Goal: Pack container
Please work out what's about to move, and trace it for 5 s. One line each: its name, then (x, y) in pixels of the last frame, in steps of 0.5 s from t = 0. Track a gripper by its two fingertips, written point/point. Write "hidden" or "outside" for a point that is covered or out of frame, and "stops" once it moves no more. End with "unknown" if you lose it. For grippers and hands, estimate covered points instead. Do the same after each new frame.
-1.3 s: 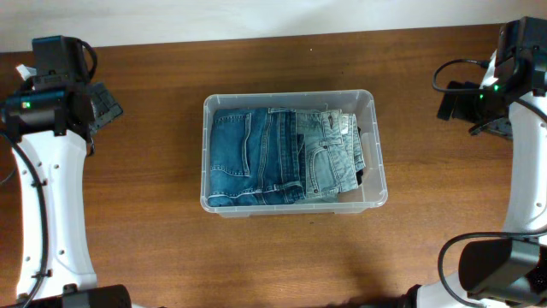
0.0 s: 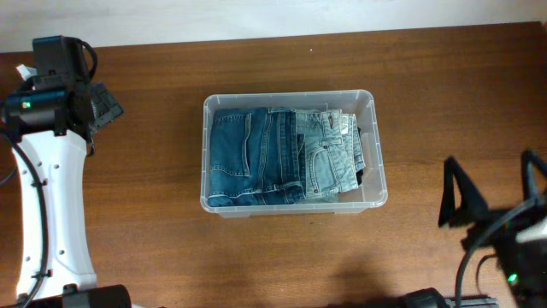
left gripper: (58, 91)/(102, 83) (58, 91)/(102, 83) (58, 91)/(102, 83) (58, 91)/(102, 83) (58, 91)/(102, 83) (58, 91)/(102, 83) (60, 96)/(104, 88) (71, 116)/(115, 108) (96, 169)/(142, 160) (114, 208)/(162, 199) (118, 208)/(166, 199)
right gripper: (450, 157)/(528, 150) (413, 165)/(479, 159) (384, 172)/(438, 168) (381, 177)/(432, 175) (378, 180)/(429, 178) stops

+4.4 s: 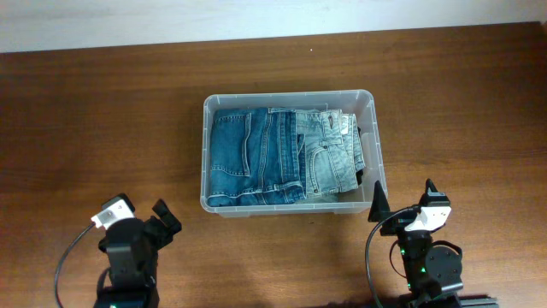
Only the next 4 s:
left gripper: (114, 208)/(161, 199) (117, 208)/(165, 199) (120, 207)/(170, 198) (123, 207)/(173, 198) stops

